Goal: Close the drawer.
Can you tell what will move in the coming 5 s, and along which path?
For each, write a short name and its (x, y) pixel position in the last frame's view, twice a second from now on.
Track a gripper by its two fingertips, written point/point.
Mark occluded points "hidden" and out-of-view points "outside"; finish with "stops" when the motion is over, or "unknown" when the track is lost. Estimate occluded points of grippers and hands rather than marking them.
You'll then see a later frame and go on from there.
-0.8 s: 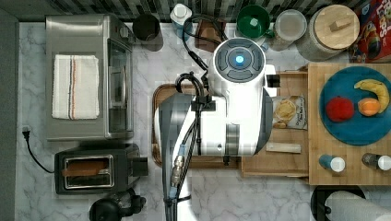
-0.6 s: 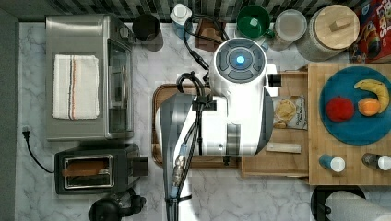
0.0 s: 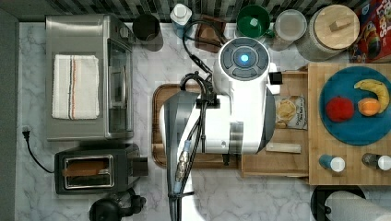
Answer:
wooden drawer with black handle: (277, 123) (277, 123) (277, 123) (277, 123) (277, 123) (277, 123) (280, 123) (286, 123) (300, 123) (324, 123) (340, 123)
small bag of chips: (280, 112) (280, 112) (280, 112) (280, 112) (280, 112) (280, 112) (283, 112) (289, 112) (303, 112) hidden hidden
pale rectangular bar: (283, 148) (283, 148) (283, 148) (283, 148) (283, 148) (284, 148) (287, 148) (293, 148) (306, 148) hidden hidden
gripper: (234, 104)/(222, 96) (237, 113)/(210, 102) (213, 115)/(201, 112) (206, 105)/(201, 105) (208, 111)/(203, 112) (215, 126)/(210, 126) (225, 124)/(220, 125) (231, 124)/(226, 125) (245, 124)/(240, 125) (275, 125)/(270, 126) (289, 124)/(284, 125)

